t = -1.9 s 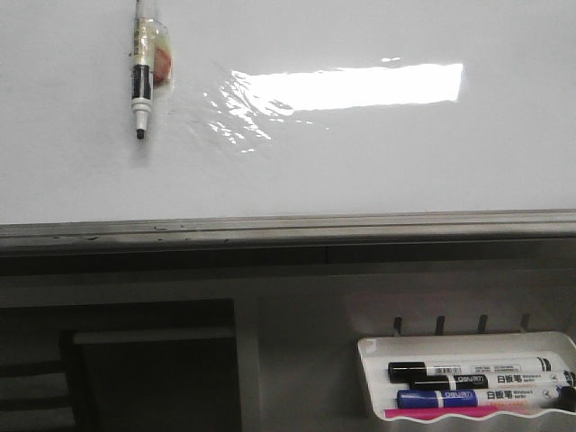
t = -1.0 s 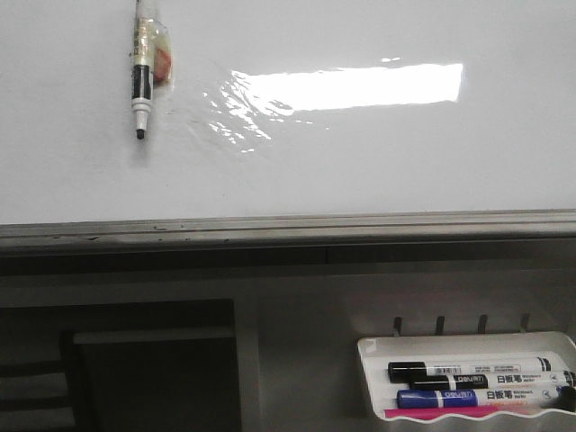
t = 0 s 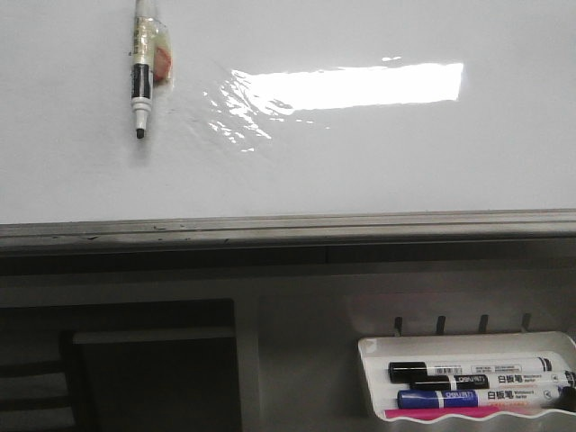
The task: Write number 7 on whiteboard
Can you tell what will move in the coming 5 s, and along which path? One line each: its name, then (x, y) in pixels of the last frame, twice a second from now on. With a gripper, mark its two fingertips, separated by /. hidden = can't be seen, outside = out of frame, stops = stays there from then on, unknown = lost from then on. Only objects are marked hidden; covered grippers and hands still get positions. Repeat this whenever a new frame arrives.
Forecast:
black whiteboard marker with taped red magnet: (145, 65) (145, 65) (145, 65) (146, 64) (152, 59) (159, 55) (182, 62) (264, 96) (304, 66) (301, 68) (322, 50)
left gripper: outside outside outside outside outside outside (186, 92)/(165, 79) (247, 152)/(227, 131) (292, 122)/(270, 101) (287, 128)/(265, 104) (292, 63)/(265, 50)
right gripper: outside outside outside outside outside outside outside outside (414, 65)/(419, 0) (378, 38)/(358, 4) (387, 22)/(371, 0)

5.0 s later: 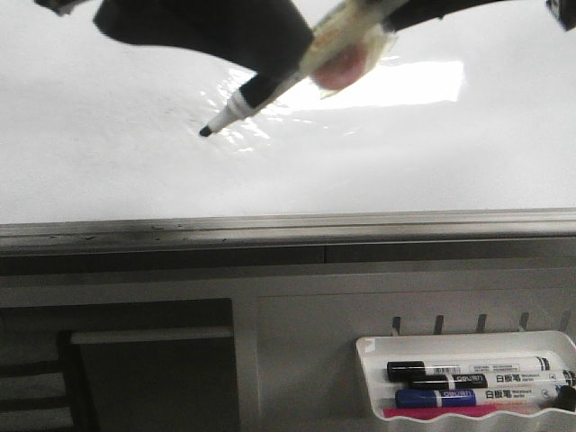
black whiteboard marker with taped red magnet: (322, 50) (423, 0) (387, 0) (367, 2) (391, 1) (433, 28) (395, 111) (372, 79) (354, 53) (350, 46) (297, 30)
left gripper: (292, 63)/(265, 50) outside outside outside outside outside outside outside (317, 113)/(298, 95) (262, 140)/(321, 113) (242, 105)/(277, 85)
right gripper: (387, 22)/(371, 0) outside outside outside outside outside (448, 94)/(430, 70) (431, 54)/(413, 30) (417, 21)/(399, 0) (416, 20)/(399, 0) (416, 29)/(400, 0)

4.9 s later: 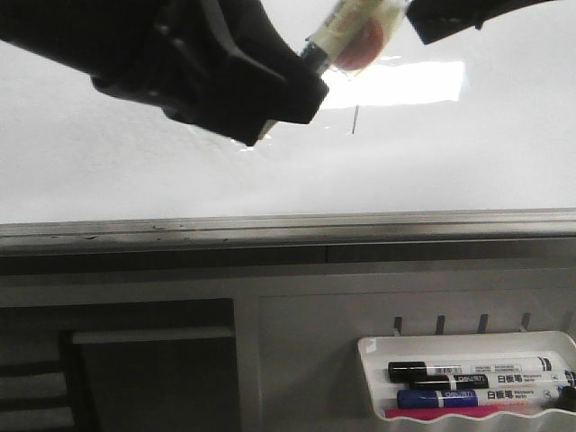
black whiteboard marker with taped red magnet: (338, 38) (133, 0) (184, 50) stops
left gripper: (265, 131)/(318, 104) (146, 4)/(115, 7) (196, 83)/(167, 88) (216, 79)/(167, 92) outside outside outside outside outside outside outside

